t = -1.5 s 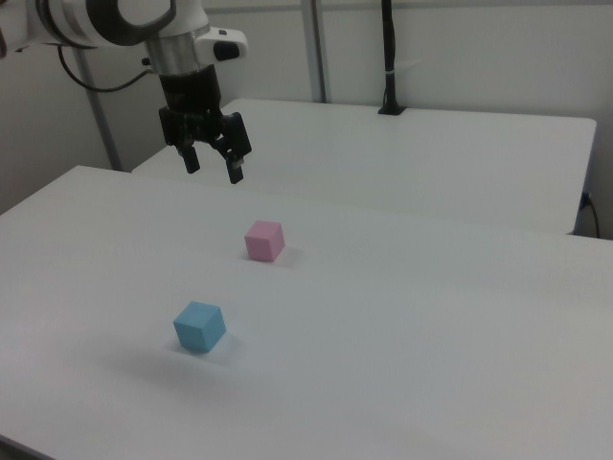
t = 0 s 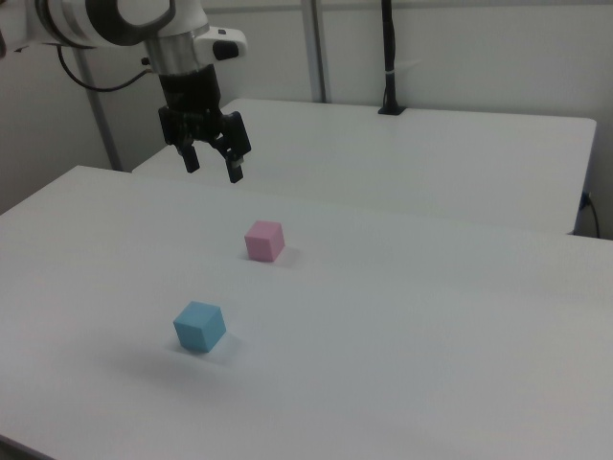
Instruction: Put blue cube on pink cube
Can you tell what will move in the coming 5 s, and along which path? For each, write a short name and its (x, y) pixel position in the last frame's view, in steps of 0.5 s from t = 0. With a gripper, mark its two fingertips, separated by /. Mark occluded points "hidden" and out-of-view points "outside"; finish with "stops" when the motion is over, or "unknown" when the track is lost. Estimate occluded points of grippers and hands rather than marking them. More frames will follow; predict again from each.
blue cube: (199, 327) (199, 327) (199, 327) (199, 327) (199, 327) (199, 327) (204, 325) (203, 324) (198, 294) (192, 255) (186, 216)
gripper: (236, 180)/(197, 172) (232, 184)/(192, 176) (205, 212)/(164, 206) (204, 244)/(163, 238) (216, 294)/(176, 289) (222, 316)/(182, 312) (226, 328)/(187, 324) (226, 331)/(186, 326) (222, 328)/(195, 325) (214, 269)/(186, 267) (203, 227)/(174, 226)

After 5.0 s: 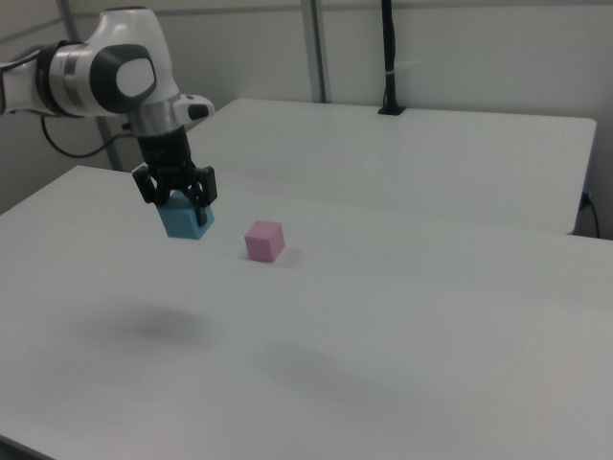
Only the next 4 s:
blue cube: (186, 215) (224, 205) (247, 206) (253, 217) (253, 217) (254, 217) (258, 218) stops
gripper: (203, 226)/(174, 225) (242, 203)/(216, 201) (269, 216)/(246, 213) (266, 224)/(244, 222) (267, 225)/(244, 223) (267, 225)/(246, 223) (276, 228)/(250, 225) (278, 227)/(246, 223) (262, 178)/(228, 175)

